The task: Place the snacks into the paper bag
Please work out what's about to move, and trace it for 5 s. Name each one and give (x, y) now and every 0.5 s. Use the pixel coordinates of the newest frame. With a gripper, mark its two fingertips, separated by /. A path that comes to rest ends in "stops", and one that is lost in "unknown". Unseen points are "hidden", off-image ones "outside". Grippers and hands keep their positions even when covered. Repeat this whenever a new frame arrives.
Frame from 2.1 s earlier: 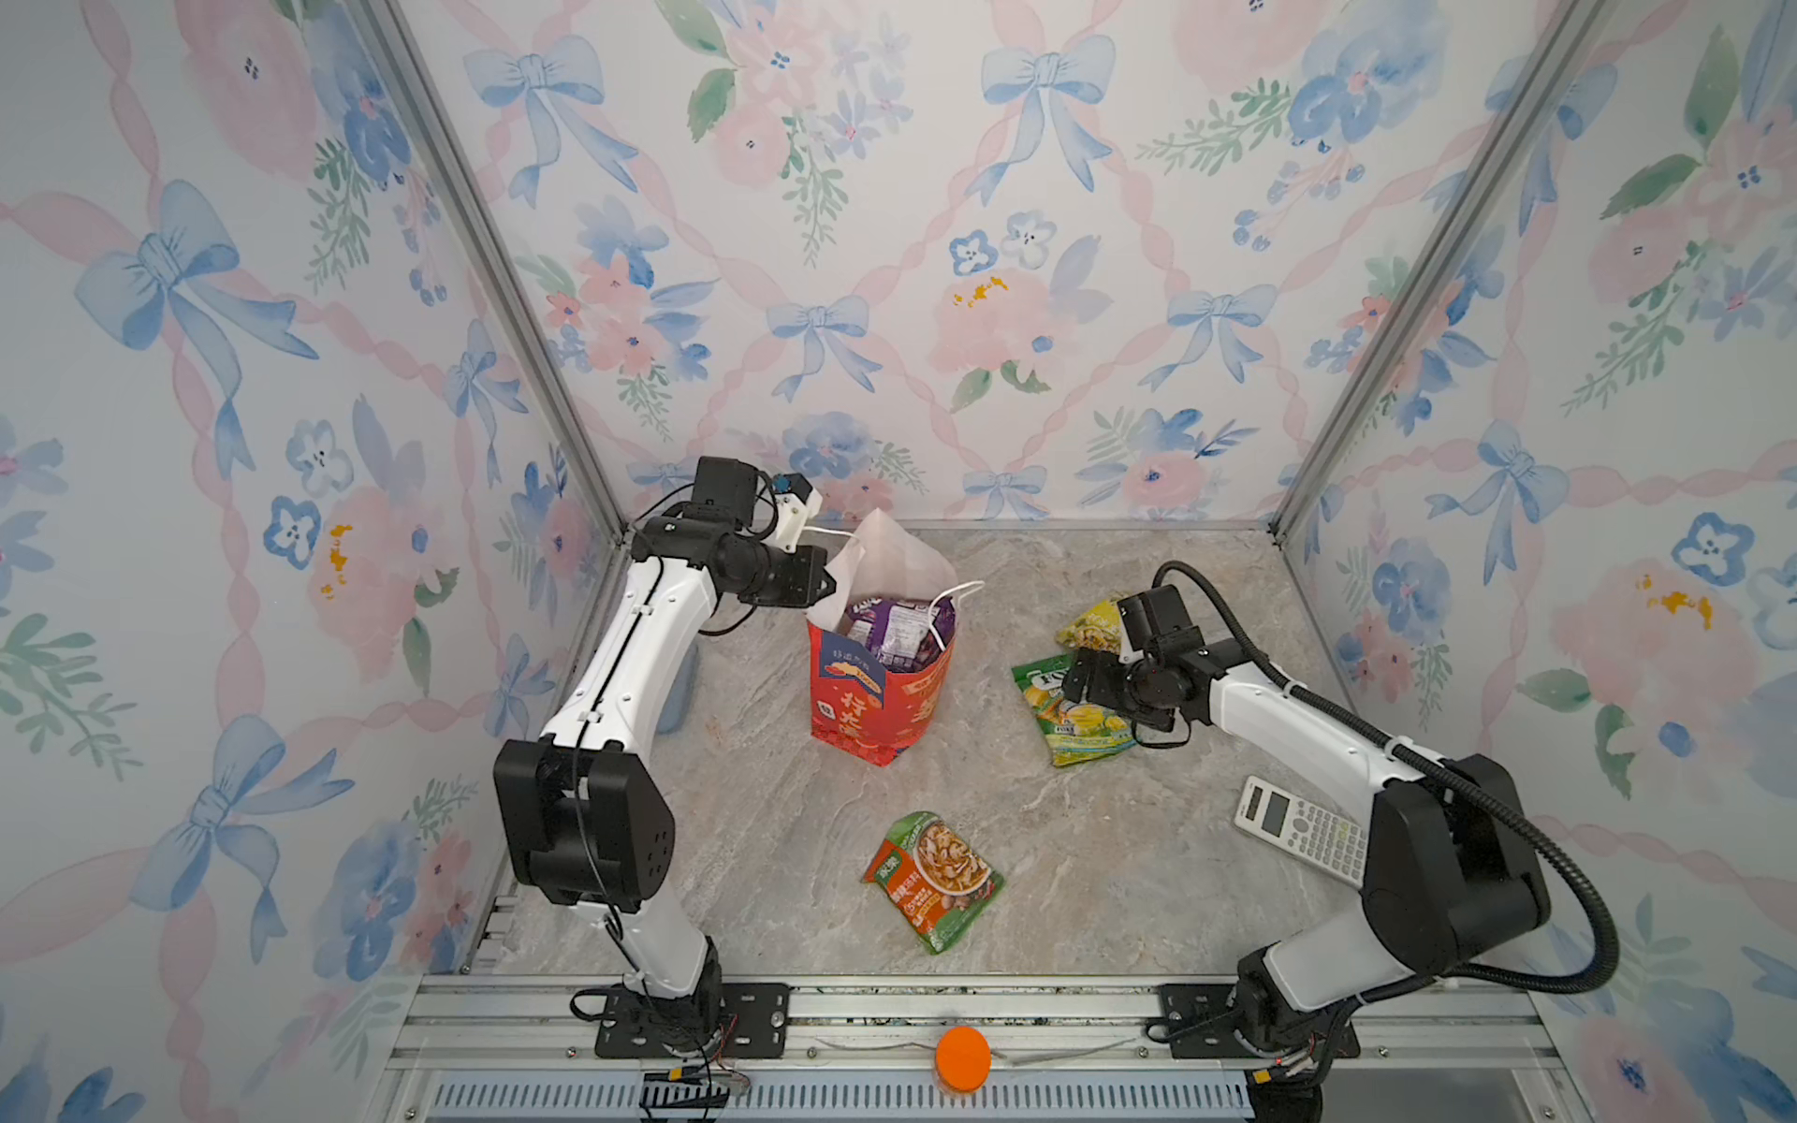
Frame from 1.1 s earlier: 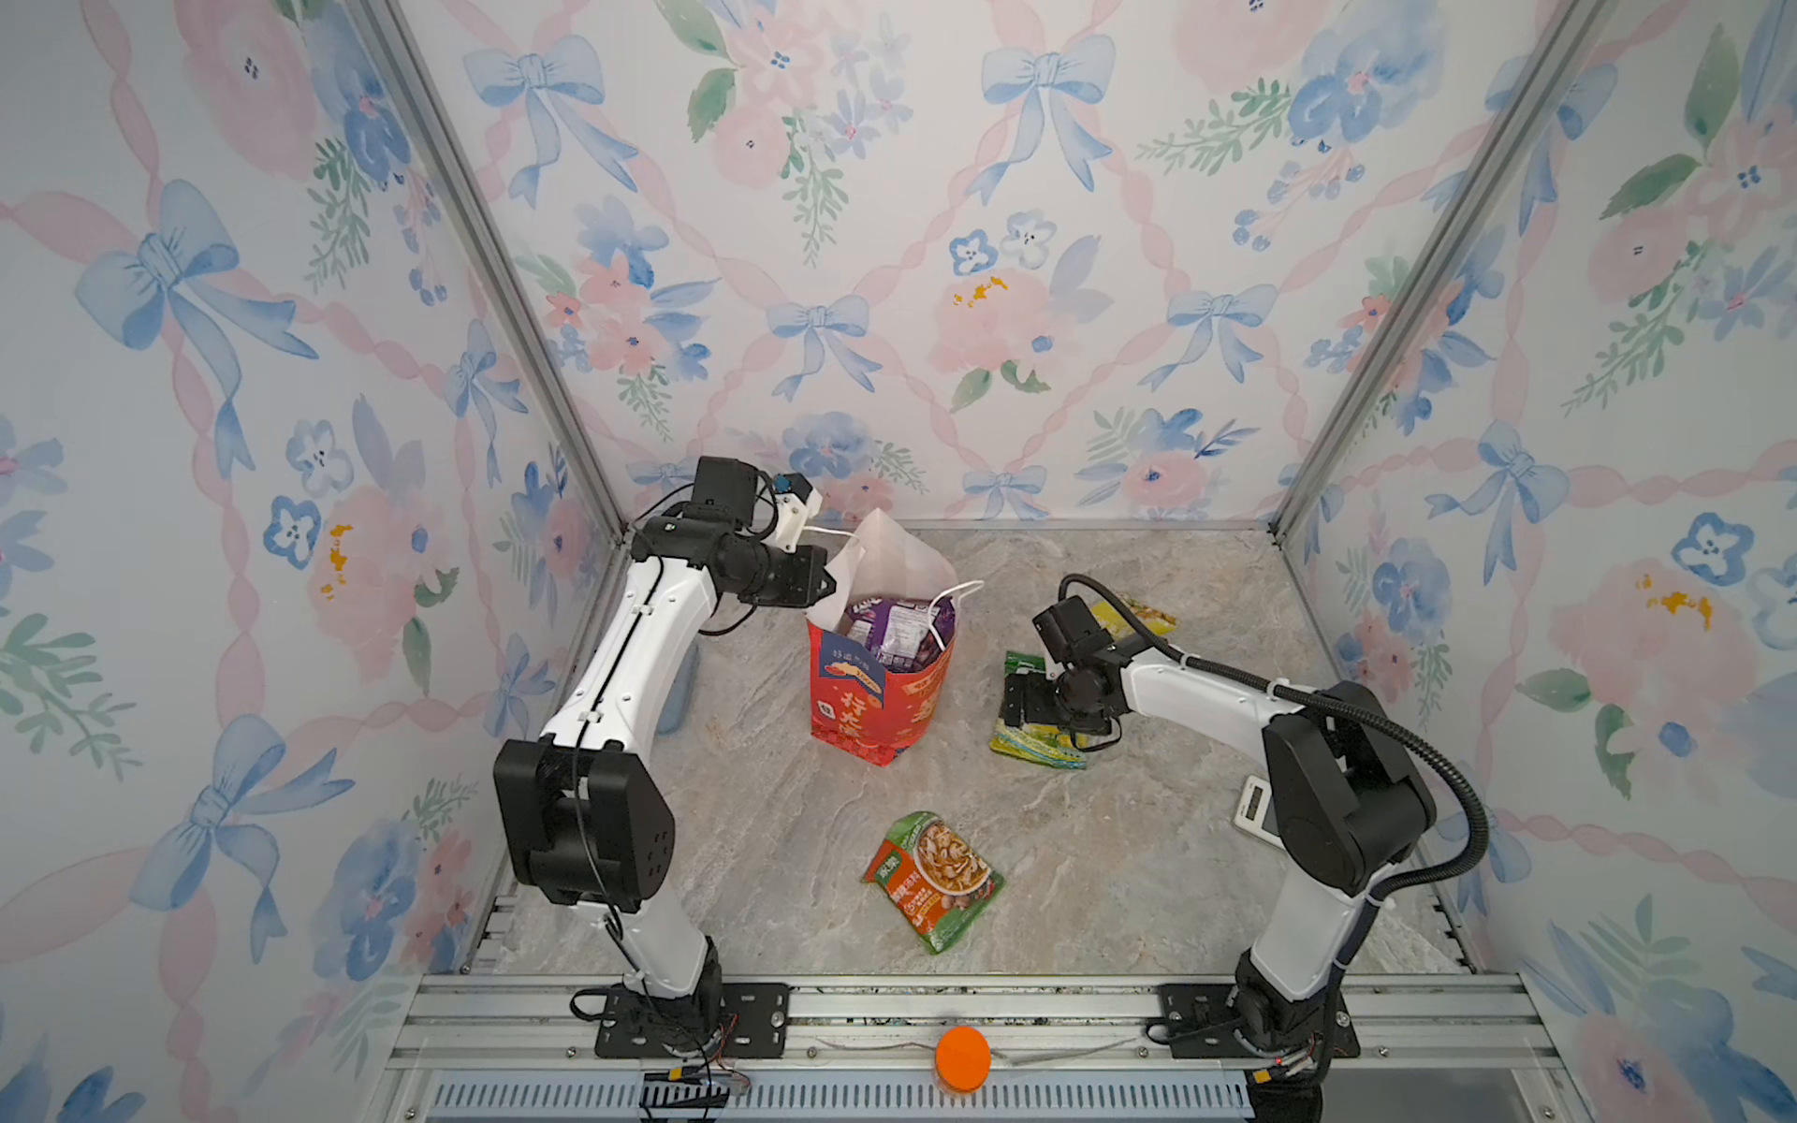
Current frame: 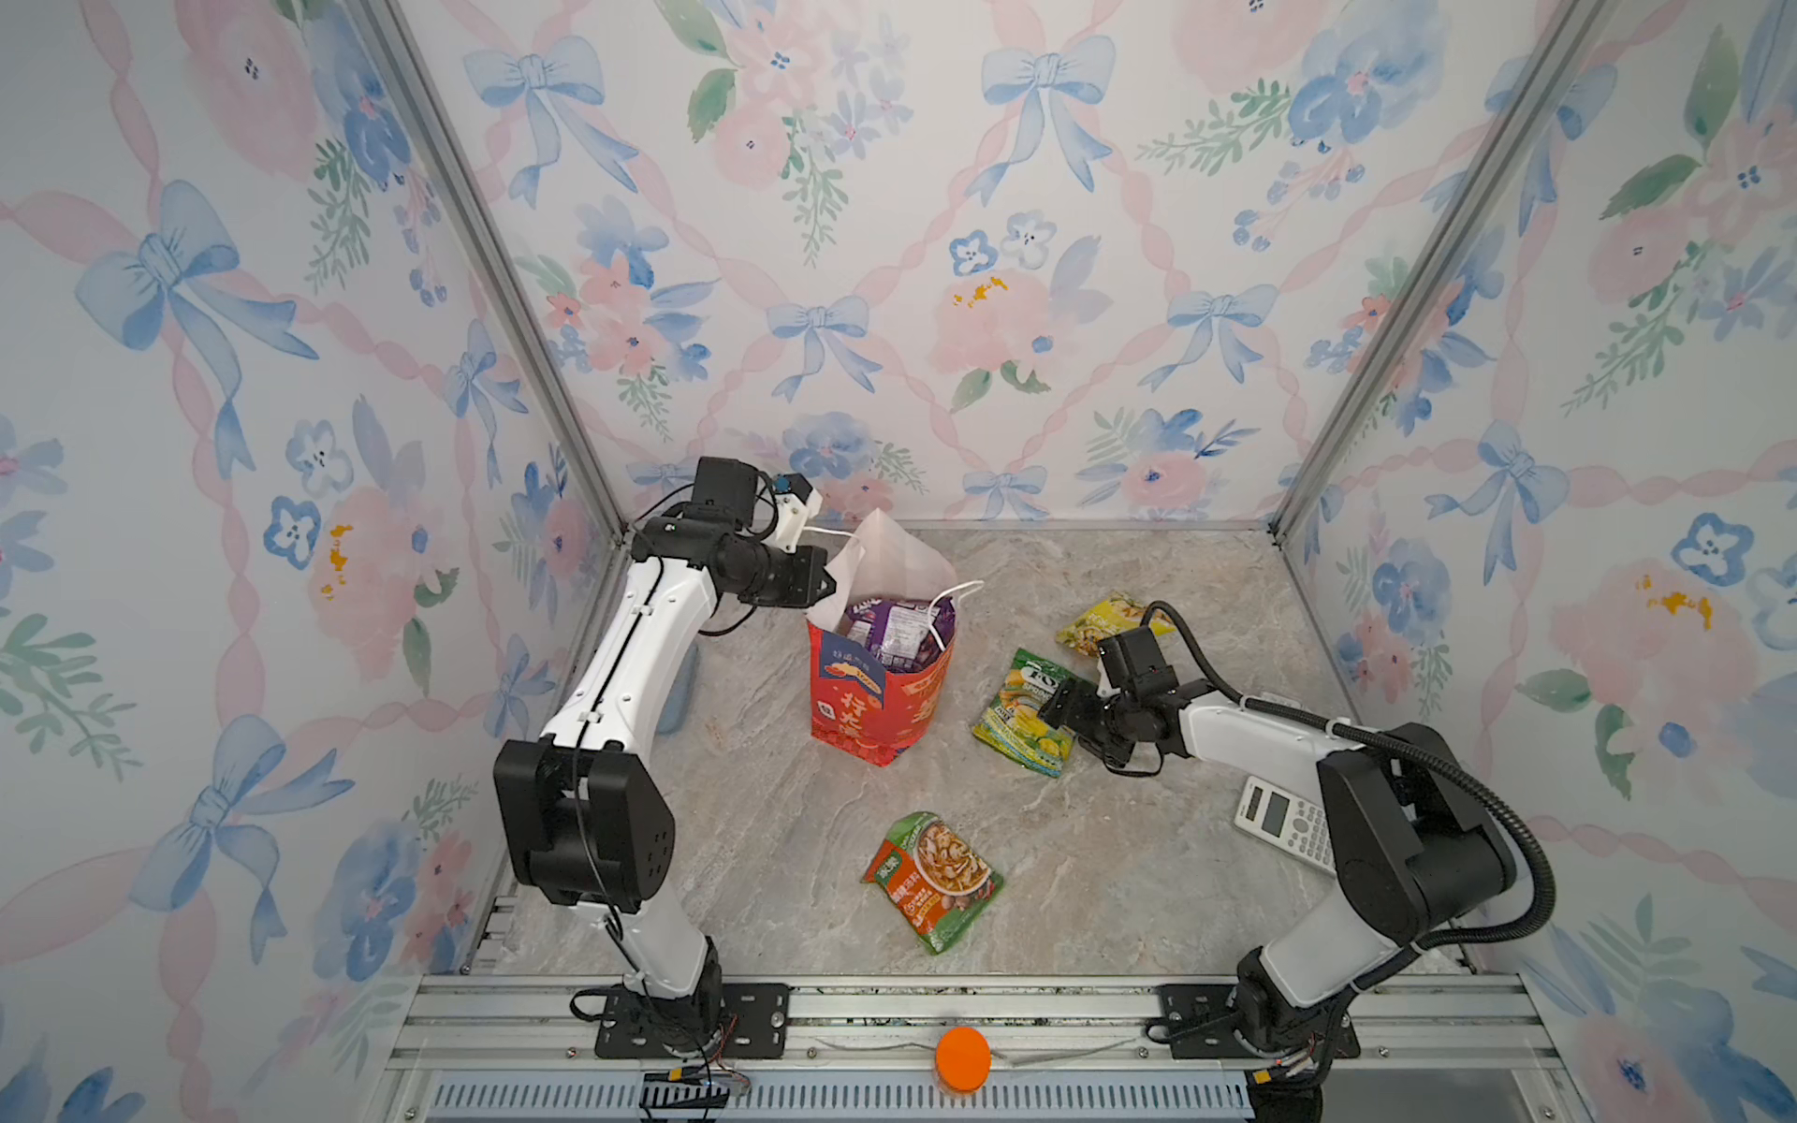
green Fox's candy packet: (1030, 710) (1020, 707) (1015, 703) (1024, 686) (1042, 648) (1041, 582) (1006, 516) (956, 458) (902, 499) (878, 561) (884, 584)
robot's right gripper: (1041, 713)/(1082, 741) (1038, 706)/(1063, 727) (1053, 715)/(1054, 716) (1056, 684)/(1058, 685) (1060, 641)/(1062, 642) (1056, 564)/(1058, 565) (1023, 489)/(1025, 489) (971, 427)/(972, 427) (900, 462)/(902, 463) (881, 537)/(883, 537) (886, 556)/(887, 556)

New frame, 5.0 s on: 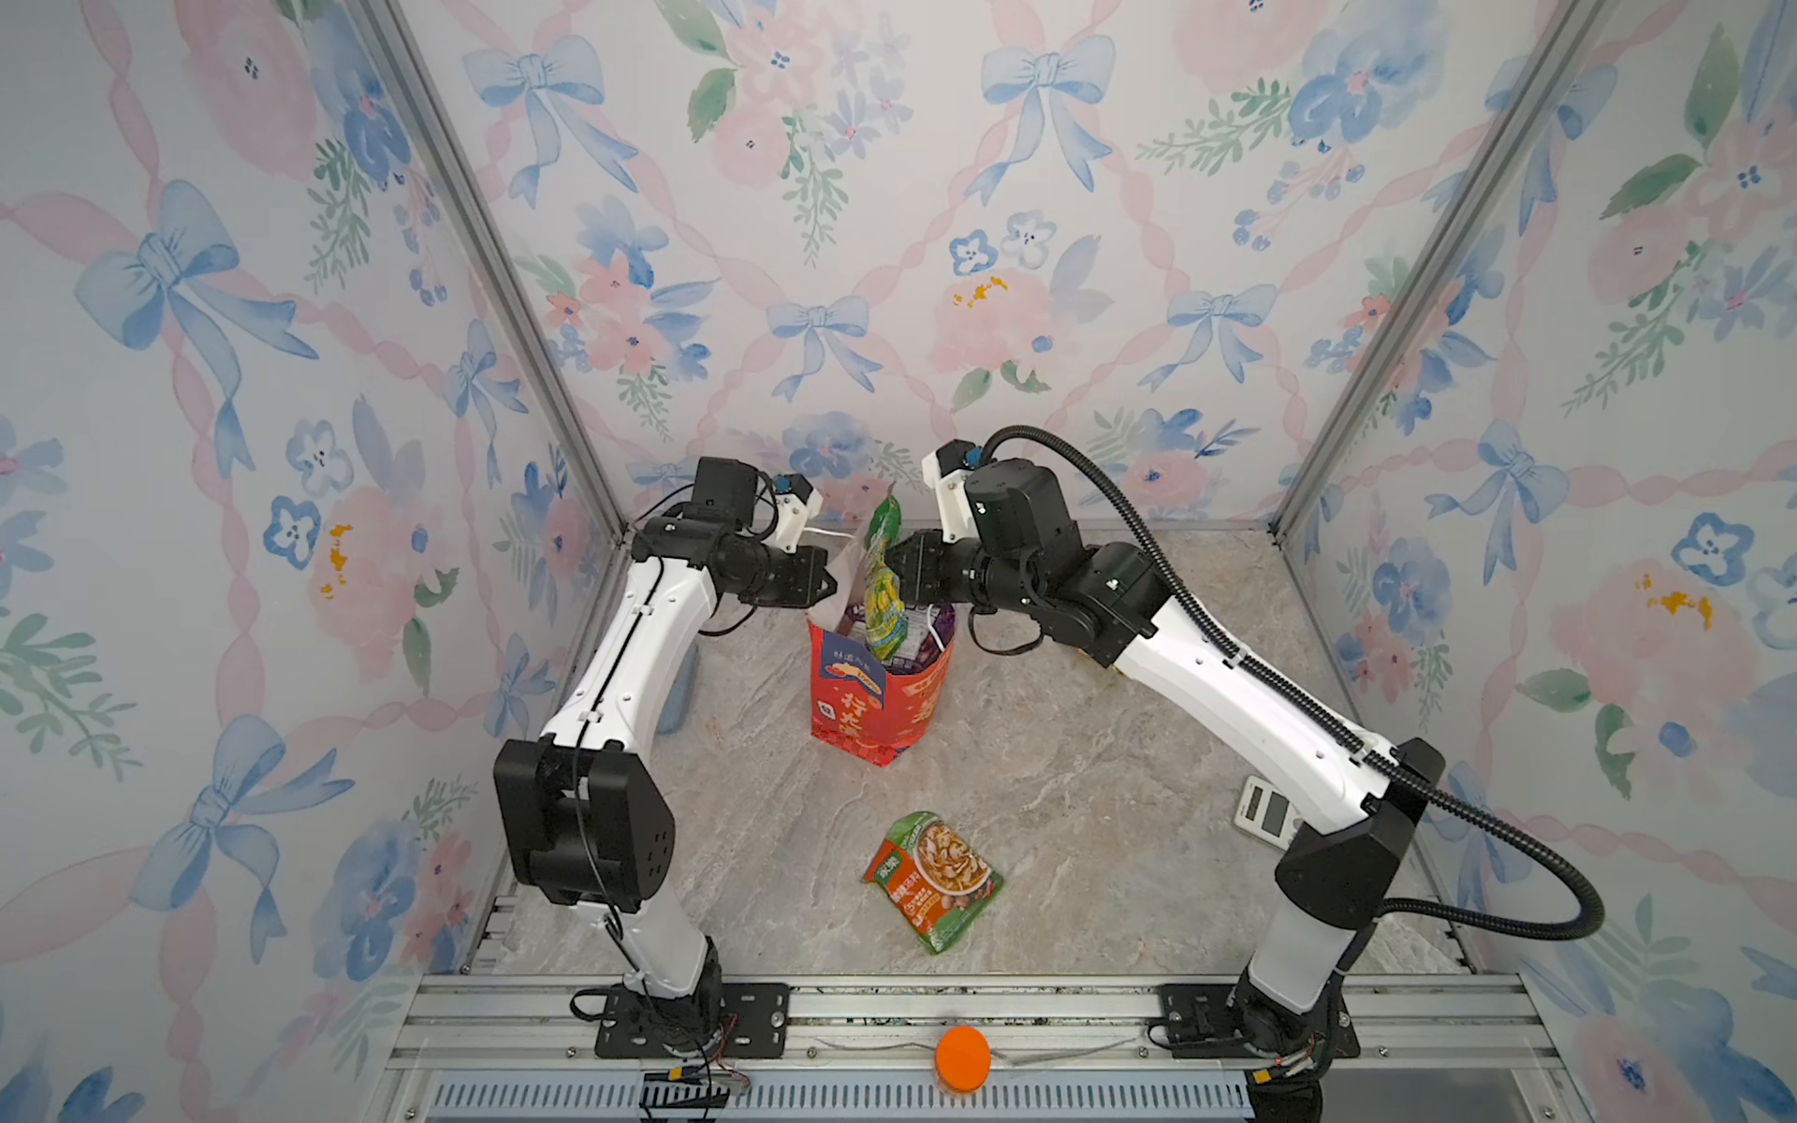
green Fox's candy packet: (884, 584) (879, 590) (860, 596) (865, 606) (888, 620) stops
robot's right gripper: (886, 555)/(887, 556) (879, 558)/(881, 558) (847, 565)/(848, 565) (864, 583)/(870, 584) (929, 574)/(978, 582) (980, 644)/(1044, 654) (1003, 722)/(1068, 731) (1005, 751)/(1066, 763) (1109, 665)/(1153, 697) (1117, 624)/(1149, 651) (1124, 630)/(1138, 640)

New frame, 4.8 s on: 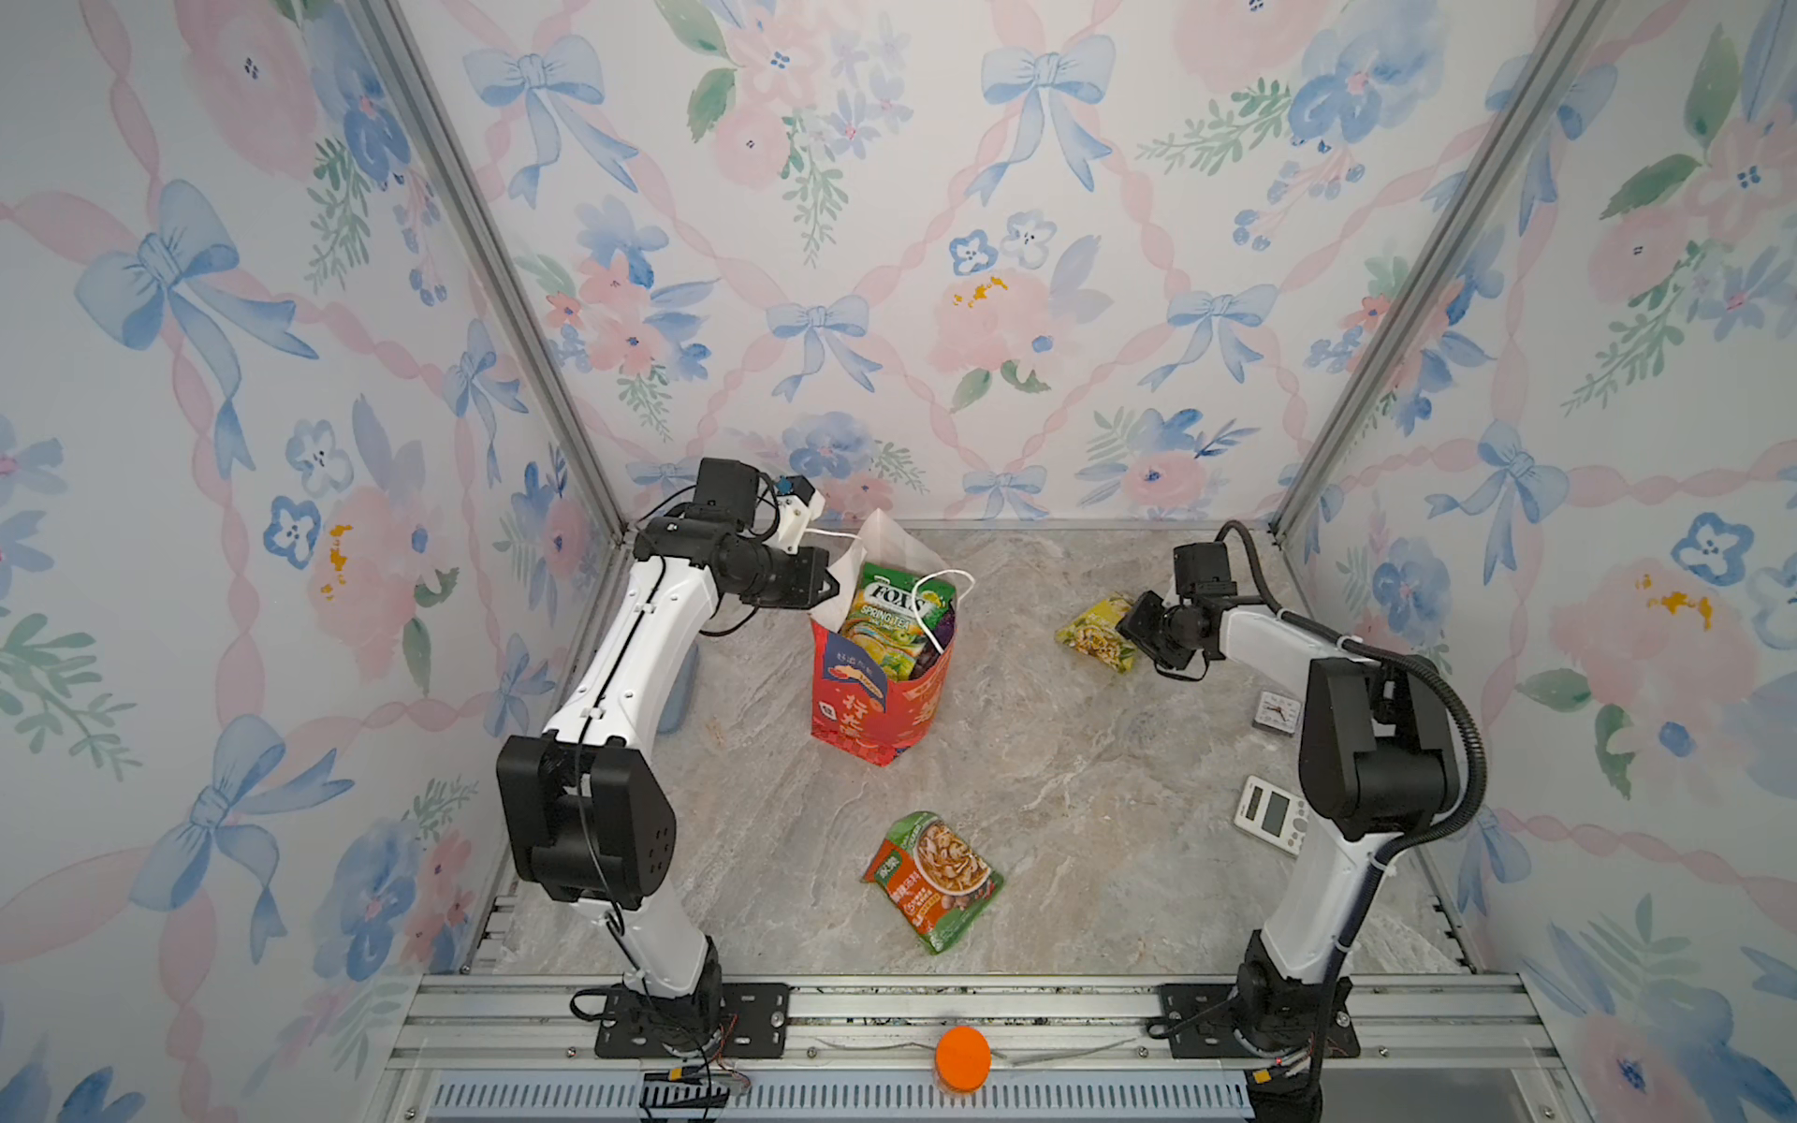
yellow snack packet: (1106, 634) (1104, 634) (1064, 639) (1044, 623) (1037, 521) (949, 460) (919, 519) (915, 549) (906, 574) (899, 588) (892, 603)
robot's right gripper: (1119, 626)/(1142, 644) (1124, 637)/(1128, 639) (1087, 641)/(1088, 642) (1060, 629)/(1061, 630) (1057, 541)/(1058, 542) (972, 475)/(974, 475) (917, 522)/(919, 522) (946, 557)/(947, 557) (933, 578)/(935, 578) (908, 607)/(910, 607) (897, 592)/(944, 584)

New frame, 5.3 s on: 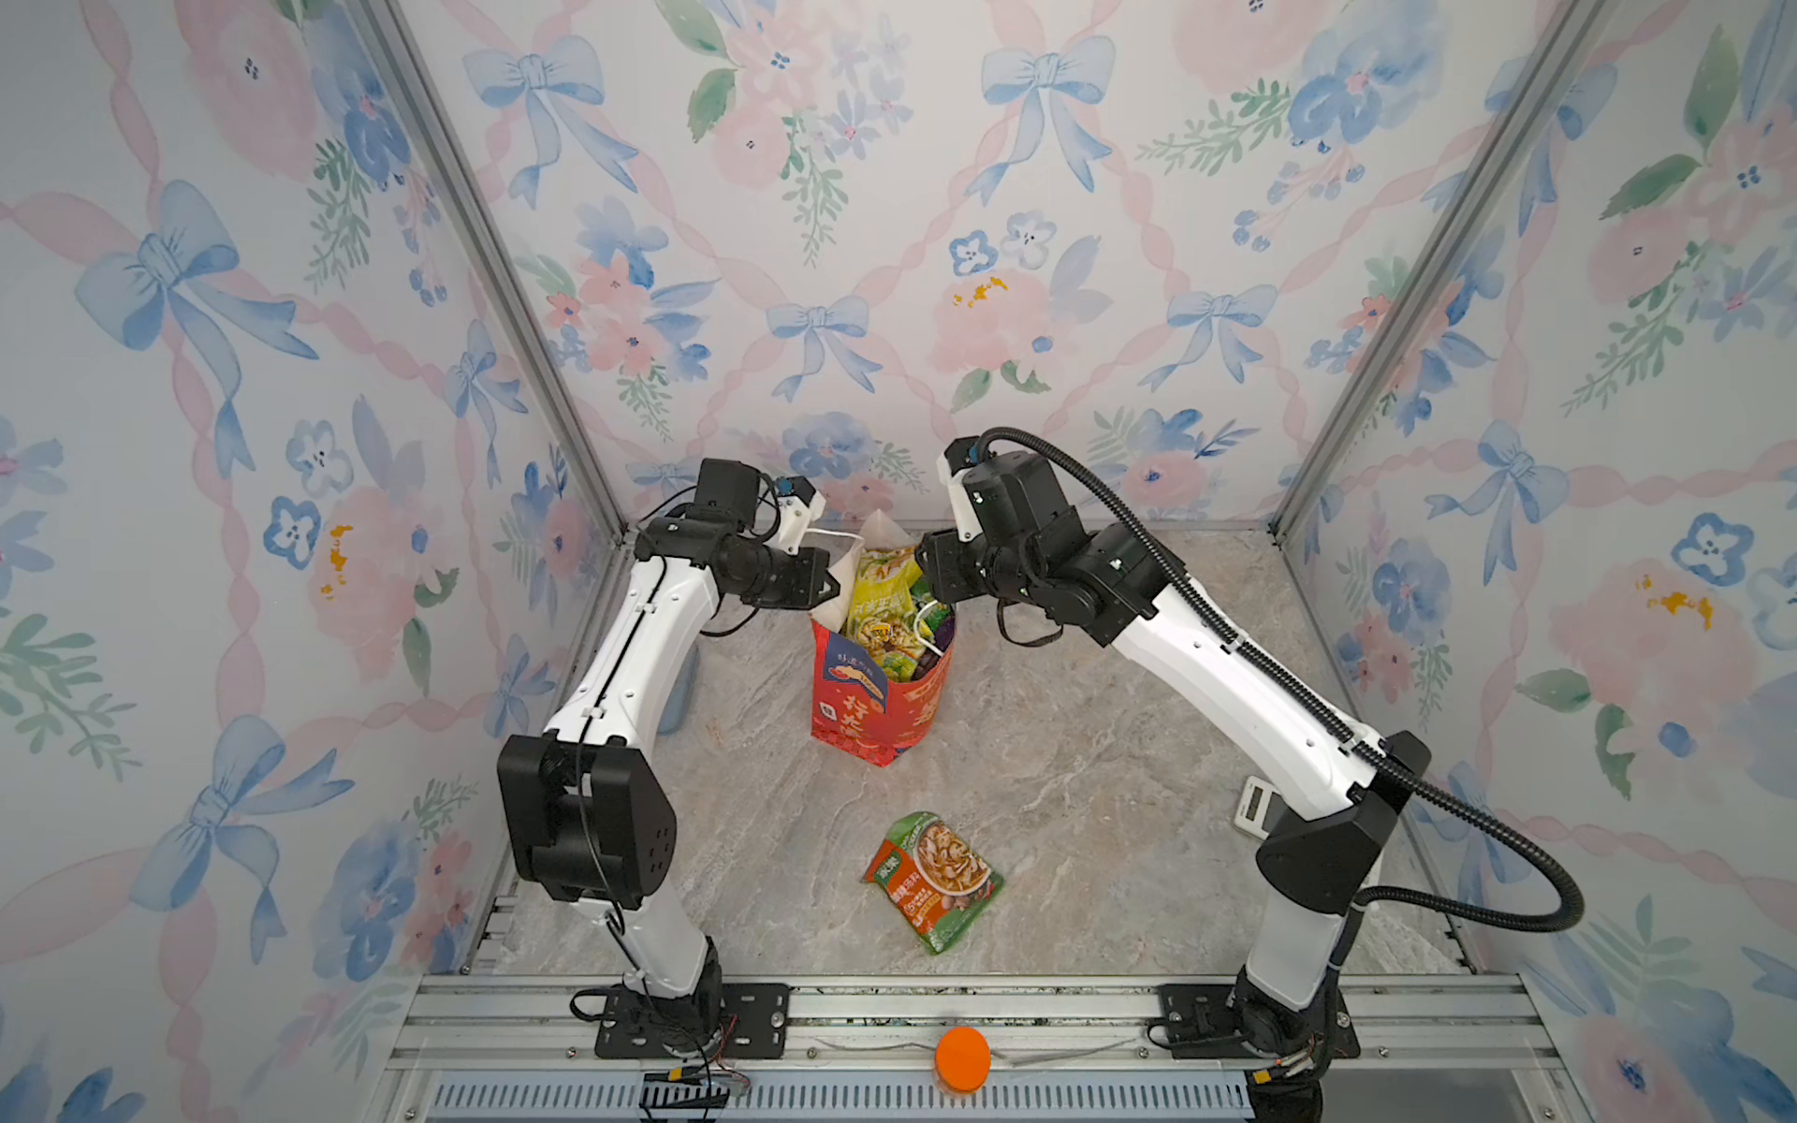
orange and green food packet: (935, 879) (935, 879) (935, 879) (935, 879) (935, 879) (935, 879) (935, 879) (935, 879) (937, 881) (954, 867) (973, 850)
robot's right gripper: (915, 555)/(951, 546) (877, 577)/(902, 565) (883, 596)/(907, 586) (877, 607)/(901, 598) (868, 592)/(903, 580) (906, 566)/(972, 542) (977, 713)/(1041, 692) (902, 858)/(971, 827) (885, 888)/(950, 854) (914, 872)/(980, 845) (966, 809)/(1033, 806)

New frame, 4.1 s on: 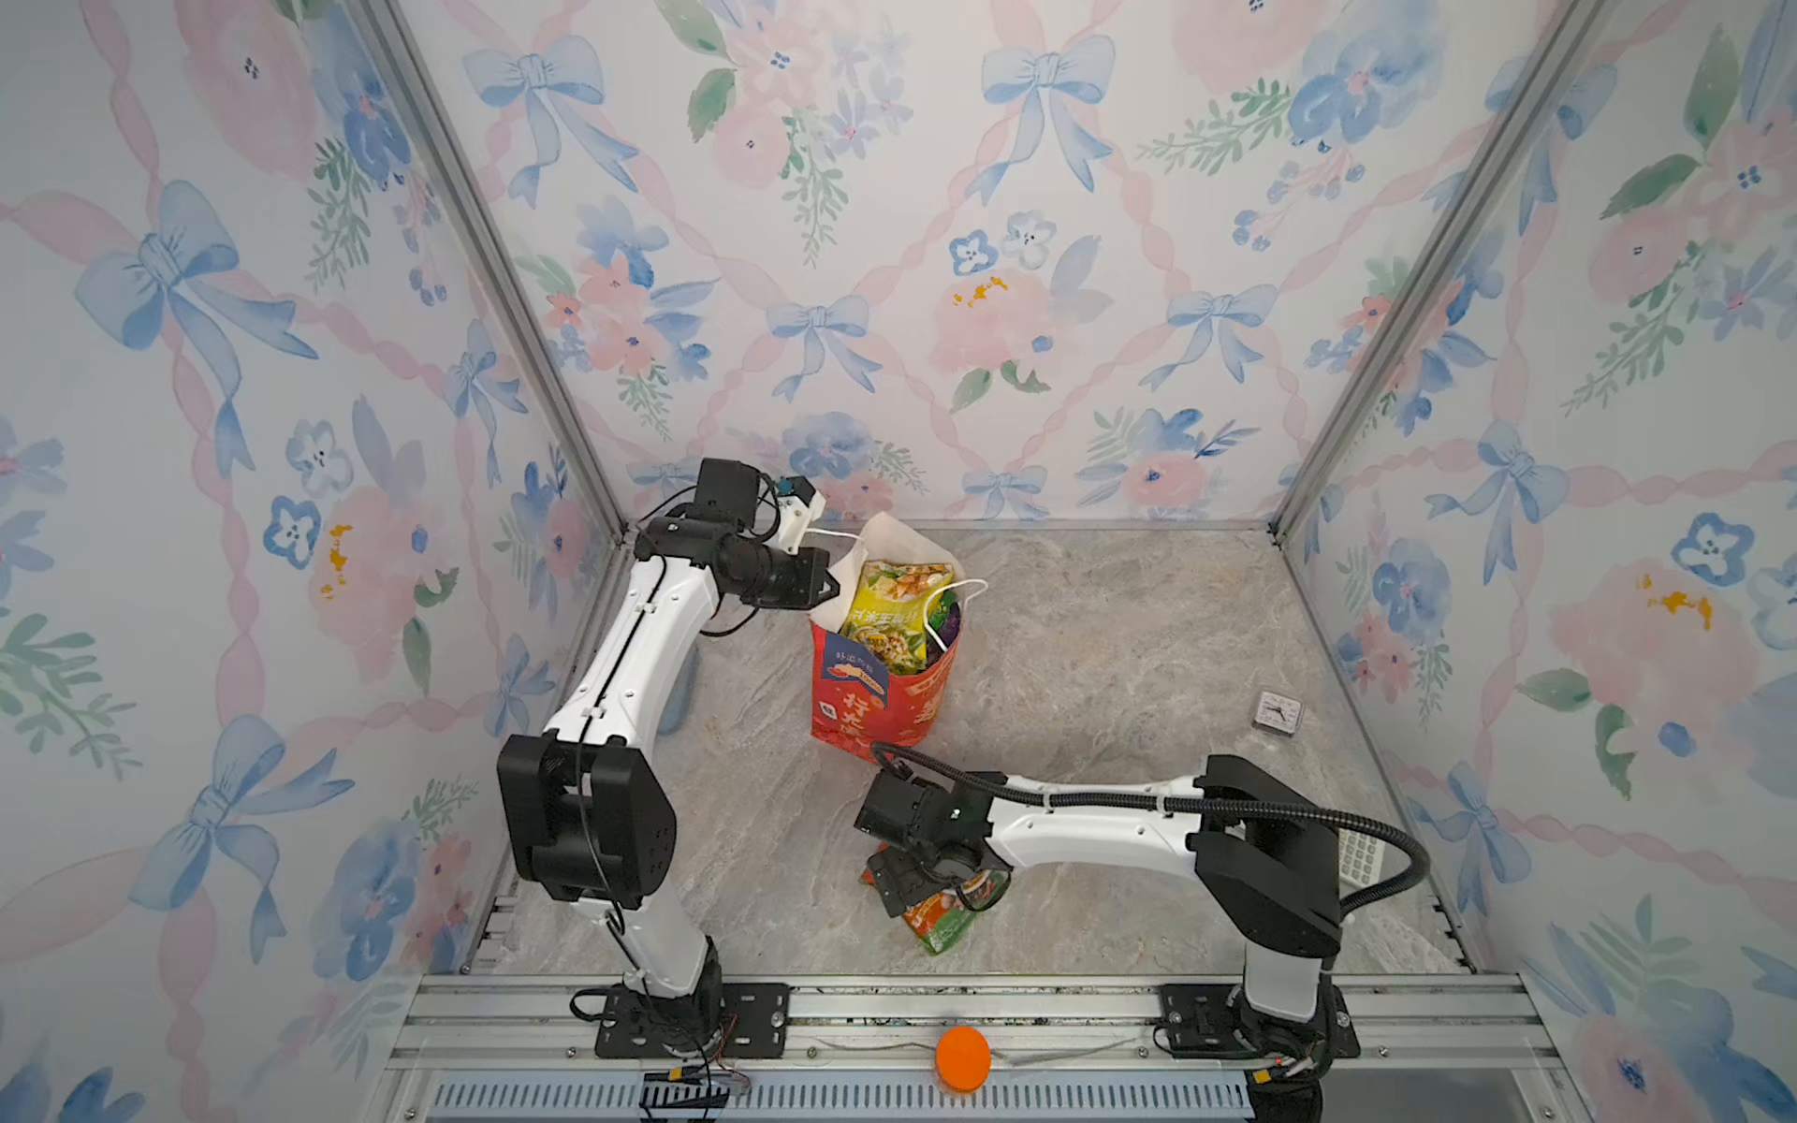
orange and green food packet: (938, 882) (957, 864) (977, 846) (997, 828) (993, 828) (988, 823) (999, 787) (1018, 766) (1031, 778) stops
robot's right gripper: (888, 890)/(952, 856) (929, 859)/(995, 837) (974, 793)/(1042, 794) (1028, 802)/(1073, 808) (1030, 817)/(1056, 821) (1026, 819)/(1027, 820) (1027, 765)/(1029, 766) (1032, 747)/(1034, 748) (1023, 700)/(1025, 700) (1019, 734)/(1050, 734) (998, 813)/(1052, 793)

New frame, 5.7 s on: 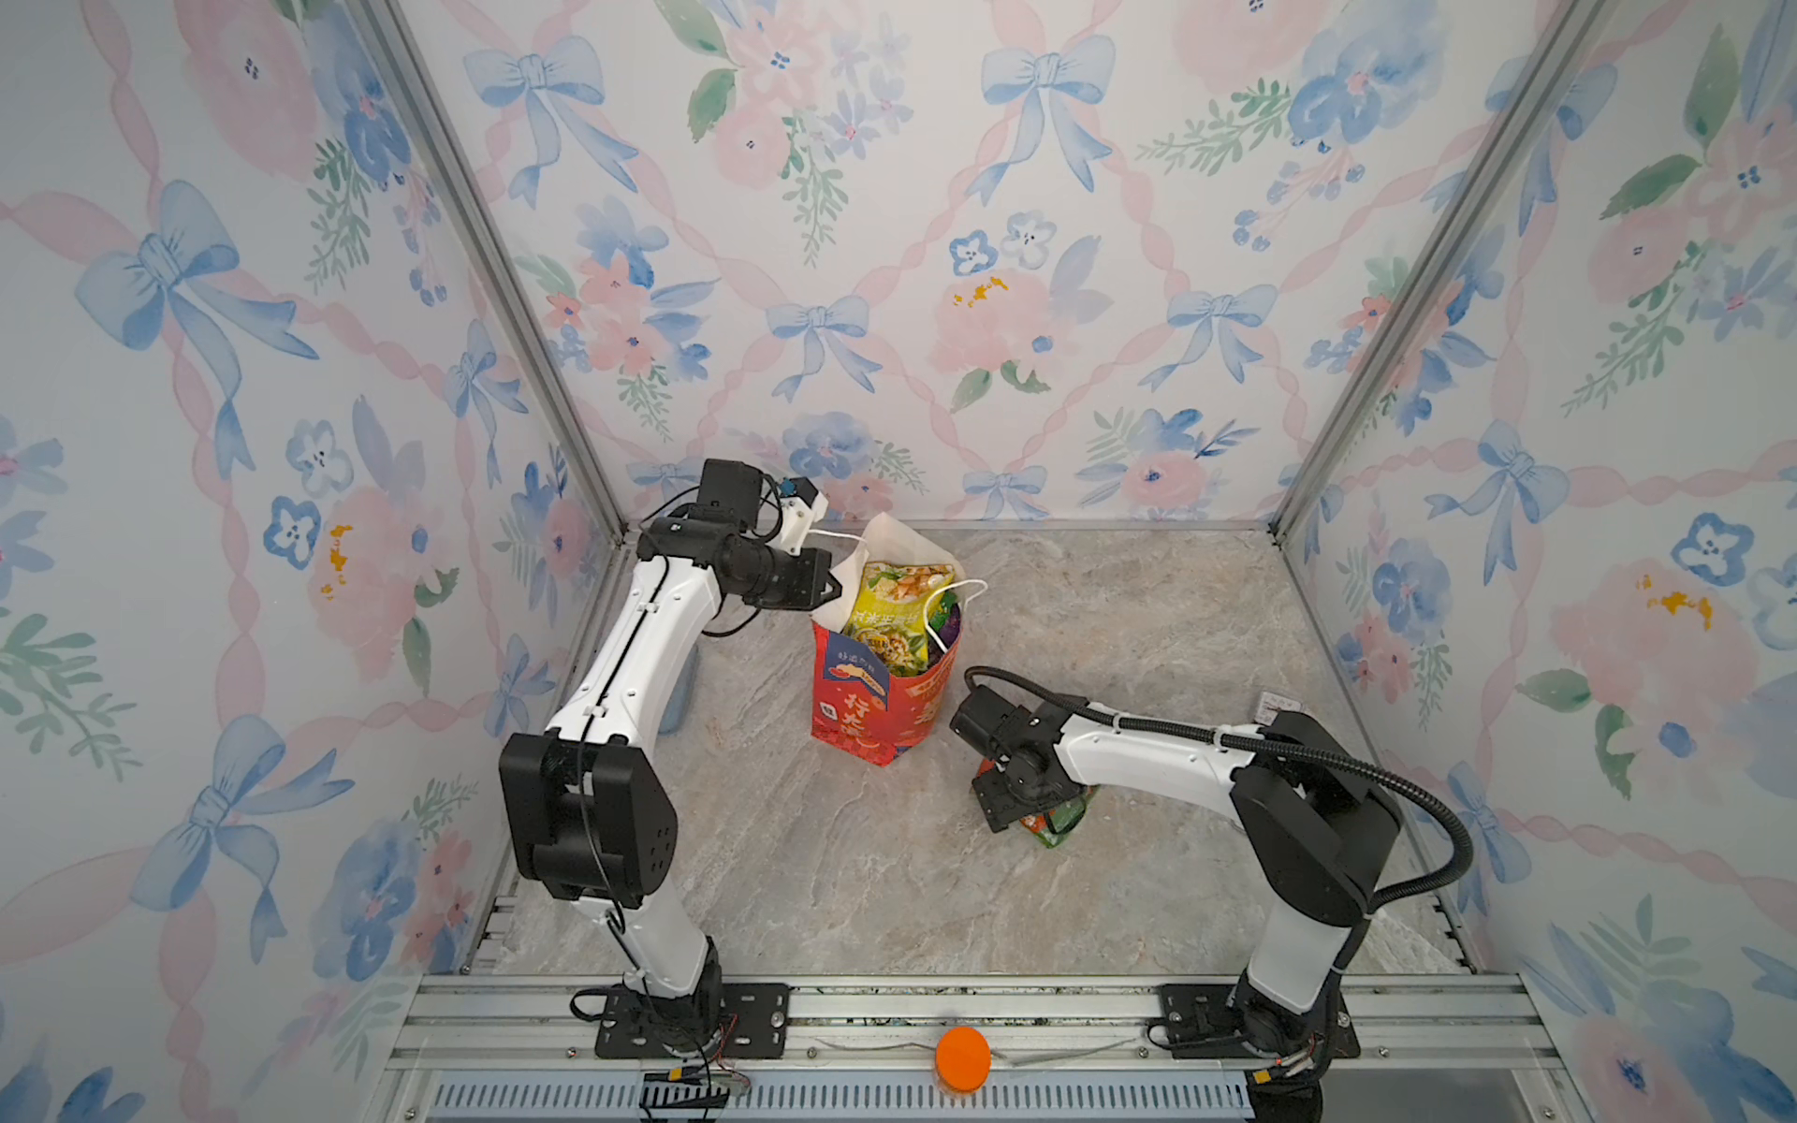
orange and green food packet: (1033, 786) (1033, 786) (1012, 743) (959, 675) (864, 624) (860, 596) (887, 599) (898, 619) stops
robot's right gripper: (997, 811)/(1048, 789) (1005, 797)/(1018, 793) (994, 758)/(1002, 756) (956, 694)/(963, 691) (859, 637)/(867, 634) (835, 579)/(842, 576) (877, 599)/(886, 596) (866, 606)/(906, 592) (877, 596)/(908, 584) (871, 606)/(900, 593) (851, 576)/(905, 556)

